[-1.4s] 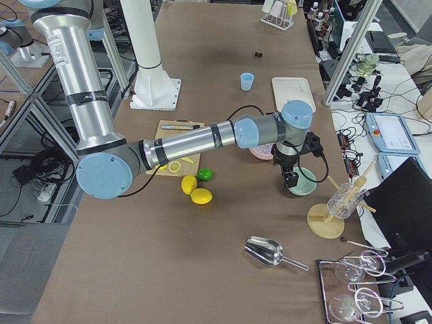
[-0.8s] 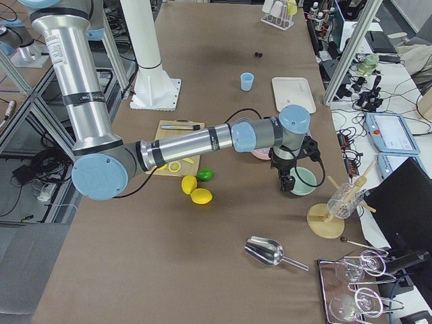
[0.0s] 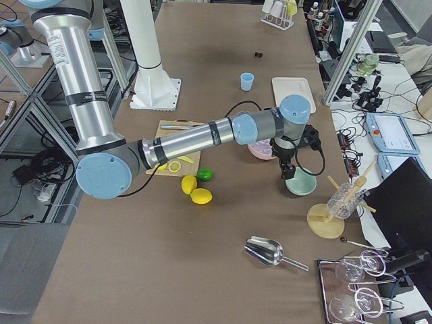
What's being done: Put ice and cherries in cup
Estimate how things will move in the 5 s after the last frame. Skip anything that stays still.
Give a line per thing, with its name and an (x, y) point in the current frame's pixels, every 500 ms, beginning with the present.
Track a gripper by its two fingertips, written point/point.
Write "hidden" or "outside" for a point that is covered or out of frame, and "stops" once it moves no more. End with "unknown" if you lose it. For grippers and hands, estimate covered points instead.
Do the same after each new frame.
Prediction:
clear ice cube: hidden hidden hidden (267, 144) (267, 144) (267, 144) (267, 144) (267, 143) (267, 142) (264, 117) (261, 90)
robot's right gripper: (275, 156)/(284, 176) (274, 134)/(282, 152) (266, 118)/(274, 132) (262, 121)/(270, 133) (262, 130)/(271, 141) (262, 133)/(270, 144) (261, 135)/(267, 145) (262, 140)/(265, 145) (264, 139)/(266, 142) (272, 120)/(273, 123) (267, 86)/(269, 89)

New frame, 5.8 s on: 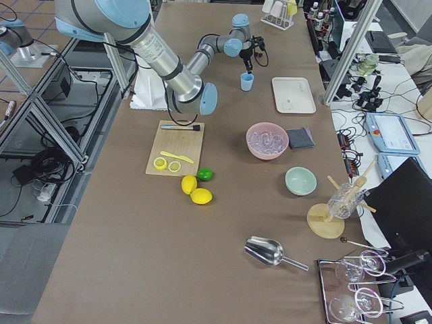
clear ice cube: (269, 143) (269, 143) (269, 143) (269, 143) (269, 143) (269, 143) (269, 143) (269, 143) (269, 143) (268, 129) (265, 106)
robot's right gripper: (249, 71)/(250, 73) (248, 74)/(249, 77) (253, 66)/(257, 76) (262, 94)/(269, 105) (269, 115)/(281, 125) (271, 128)/(284, 138) (266, 133)/(279, 142) (265, 136)/(277, 145) (265, 138)/(275, 146) (269, 140)/(272, 143) (273, 124)/(277, 127)

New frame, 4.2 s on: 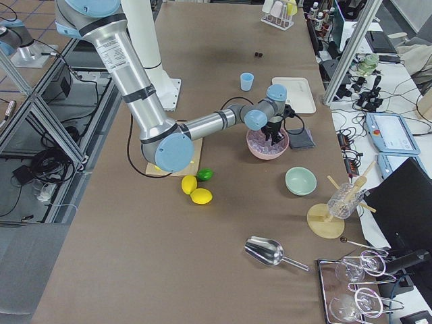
clear ice cube: (269, 143) (267, 121) (264, 98) (261, 80) (256, 77) (251, 73) (248, 72) hidden hidden hidden hidden
robot's left gripper: outside/(261, 2) outside/(262, 3) outside/(262, 3) outside/(262, 4) outside/(262, 4) (265, 0)/(264, 5) (266, 0)/(264, 5) (266, 0)/(265, 5) (270, 12)/(268, 17) (267, 35)/(266, 41) (264, 44)/(262, 50)
robot's right gripper: (266, 139)/(274, 145) (270, 138)/(273, 141) (273, 108)/(276, 111) (260, 73)/(262, 76) (250, 65)/(251, 68) (250, 69)/(252, 72) (248, 70)/(250, 72) (247, 64)/(252, 72) (262, 66)/(269, 77) (274, 100)/(285, 115) (255, 133)/(269, 149)

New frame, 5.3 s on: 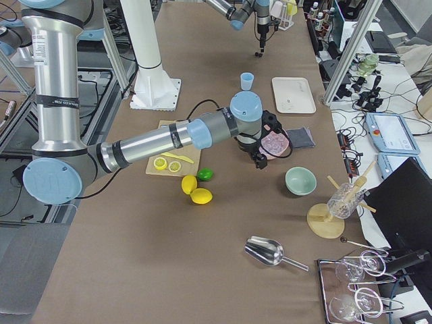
pair of dark cherries: (259, 55) (259, 54) (259, 54) (261, 53) (261, 55) (255, 63) (250, 69) hidden hidden hidden hidden
robot's left gripper: (260, 48)/(258, 55) (255, 54)/(254, 59) (254, 56)/(254, 58) (256, 55)/(256, 56) (258, 58)/(258, 60) (250, 68)/(250, 69) (244, 72)/(245, 73) (243, 71)/(243, 74) (249, 57)/(249, 61) (255, 23)/(254, 28) outside
robot's right gripper: (244, 148)/(259, 165) (241, 155)/(256, 173) (240, 157)/(255, 174) (239, 157)/(254, 175) (238, 161)/(252, 179) (239, 173)/(252, 192) (239, 178)/(252, 197) (240, 178)/(253, 197) (241, 177)/(254, 196) (240, 177)/(252, 196) (241, 174)/(254, 192)

